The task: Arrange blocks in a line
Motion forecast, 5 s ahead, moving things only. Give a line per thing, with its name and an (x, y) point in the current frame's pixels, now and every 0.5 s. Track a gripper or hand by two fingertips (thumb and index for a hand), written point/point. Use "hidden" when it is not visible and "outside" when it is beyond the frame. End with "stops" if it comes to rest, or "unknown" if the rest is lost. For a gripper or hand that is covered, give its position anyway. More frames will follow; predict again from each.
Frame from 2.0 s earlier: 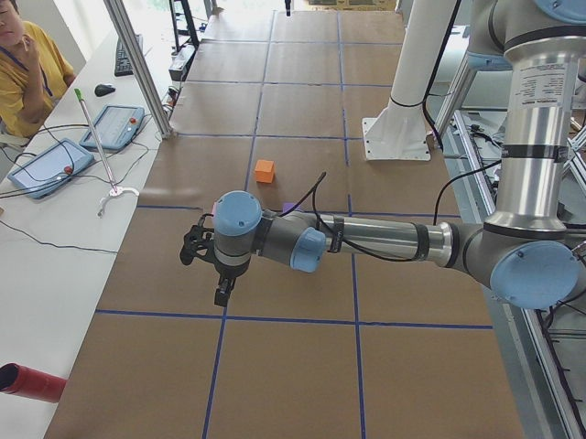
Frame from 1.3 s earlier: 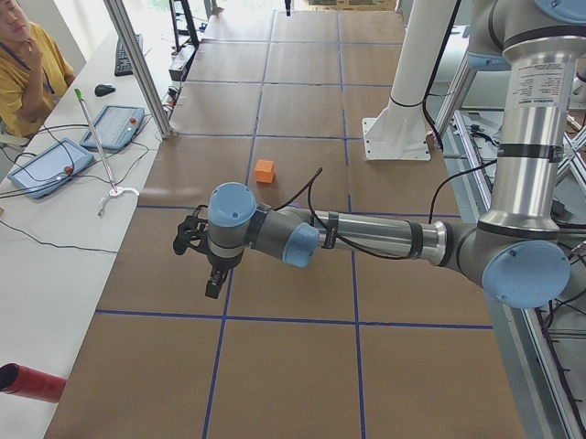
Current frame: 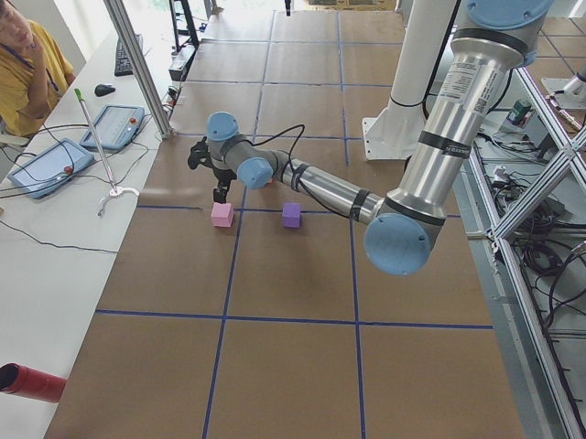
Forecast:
orange block: hidden (265, 171) (265, 171) (265, 171) (265, 171) (265, 171) (263, 169) (260, 162) (258, 166) (259, 182) (259, 198)
robot's left gripper: (224, 202)/(234, 181) (246, 173)/(254, 155) (260, 171)/(268, 154) (257, 174)/(265, 158) (257, 174)/(264, 159) (260, 176)/(267, 162) (262, 179)/(268, 165) (262, 175)/(265, 166) (252, 164)/(255, 155) (248, 192)/(252, 181) (253, 211)/(257, 200)

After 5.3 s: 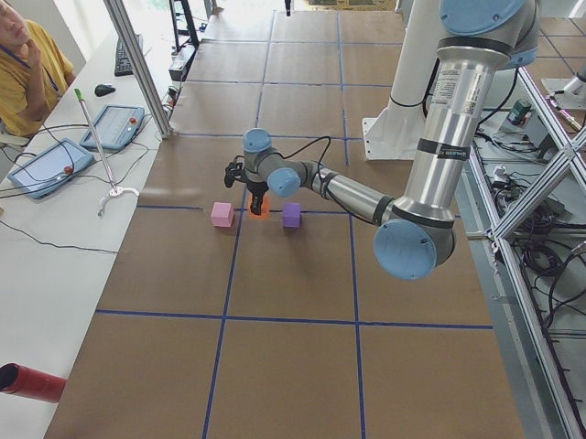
seated person's hand: (22, 48)/(29, 39) (23, 48)/(30, 40) (23, 49)/(31, 41) (25, 50)/(32, 42) (57, 71)/(66, 73) (45, 97)/(52, 100) (31, 123)/(36, 128) (18, 150)/(19, 155) stops
robot's left gripper: (258, 214)/(261, 203) (256, 220)/(258, 208) (256, 220)/(258, 209) (256, 221)/(258, 210) (256, 221)/(258, 210) (256, 223)/(258, 211) (253, 225)/(257, 206) (249, 211)/(254, 191) (238, 204)/(243, 183) (221, 242)/(234, 219) (207, 286)/(223, 259)

